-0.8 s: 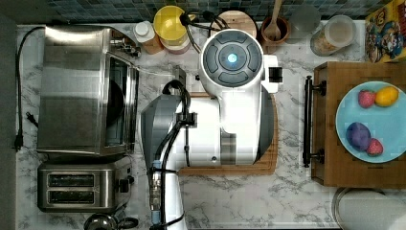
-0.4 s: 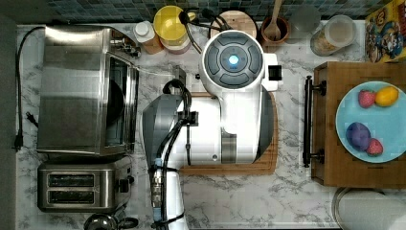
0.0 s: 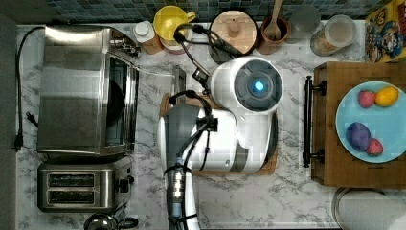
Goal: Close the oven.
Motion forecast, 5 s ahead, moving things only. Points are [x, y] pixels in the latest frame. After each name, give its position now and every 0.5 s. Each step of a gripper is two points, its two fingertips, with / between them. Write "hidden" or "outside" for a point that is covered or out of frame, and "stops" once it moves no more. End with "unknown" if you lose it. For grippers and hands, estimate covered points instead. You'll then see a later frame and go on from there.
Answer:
gripper: [217, 91]/[212, 87] [218, 117]/[213, 115] [205, 121]/[200, 120] [196, 116]/[192, 116] [194, 121]/[190, 120] [195, 121]/[191, 120] [190, 121]/[186, 120] [187, 119]/[183, 118] [185, 116]/[181, 114] [185, 115]/[181, 114] [181, 113]/[176, 112]

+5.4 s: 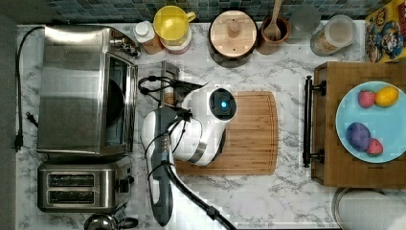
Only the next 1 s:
gripper: [173, 111]/[168, 110] [171, 109]/[166, 109] [156, 107]/[150, 107]

